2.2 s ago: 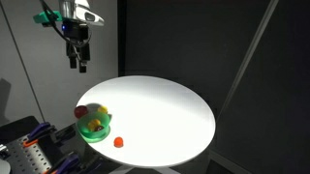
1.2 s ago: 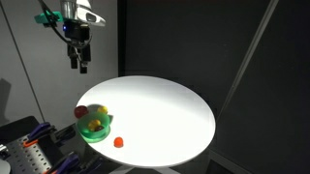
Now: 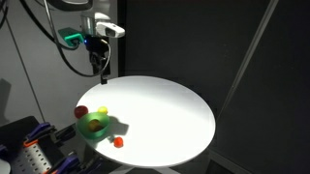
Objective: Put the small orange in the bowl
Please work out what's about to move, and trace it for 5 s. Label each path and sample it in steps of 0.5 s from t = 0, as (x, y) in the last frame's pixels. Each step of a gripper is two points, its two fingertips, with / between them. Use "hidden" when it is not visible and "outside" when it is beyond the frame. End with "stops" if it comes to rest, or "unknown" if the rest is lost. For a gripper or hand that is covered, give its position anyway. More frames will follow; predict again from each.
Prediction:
gripper: (103, 84)/(96, 75) (110, 99)/(104, 88) (116, 110)/(112, 98) (120, 117)/(116, 105) (120, 118)/(117, 105) (120, 120)/(116, 107) (123, 125)/(120, 112) (126, 132)/(123, 118) (126, 137)/(123, 123) (123, 141)/(120, 128) (122, 145)/(119, 131)

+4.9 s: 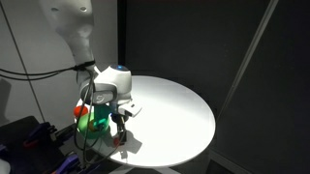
small orange fruit: (119, 142) (119, 142) (119, 142) (119, 143) (119, 143) (119, 143) (120, 143) (121, 138) (119, 126) (112, 117) (106, 112)
gripper: (122, 144)/(119, 130) (121, 147)/(119, 133) (120, 150)/(118, 136) (121, 151)/(118, 137) (121, 152)/(119, 138) (121, 150)/(120, 142) (122, 150)/(120, 142) (124, 143)/(122, 135) (123, 131)/(119, 123) (115, 120)/(111, 113) (110, 115)/(105, 110)

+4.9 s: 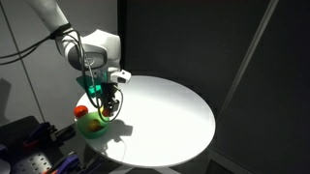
small orange fruit: (107, 113) (103, 109) (100, 109) (99, 113) (98, 118) (95, 126) (90, 131) stops
gripper: (111, 116)/(106, 110) (107, 112)/(102, 107) (104, 112)/(98, 107) (103, 114)/(98, 110) (102, 120)/(97, 115) (103, 124)/(96, 117) (103, 125)/(95, 116) (101, 123)/(93, 114) (99, 118)/(91, 109) (99, 114)/(90, 105) (103, 106)/(93, 97)

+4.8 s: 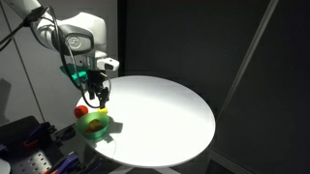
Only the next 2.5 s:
gripper: (102, 109)/(92, 100) (102, 103)/(92, 94) (98, 100)/(86, 92) (96, 94)/(85, 86) (95, 89)/(83, 80) (93, 86)/(81, 77)

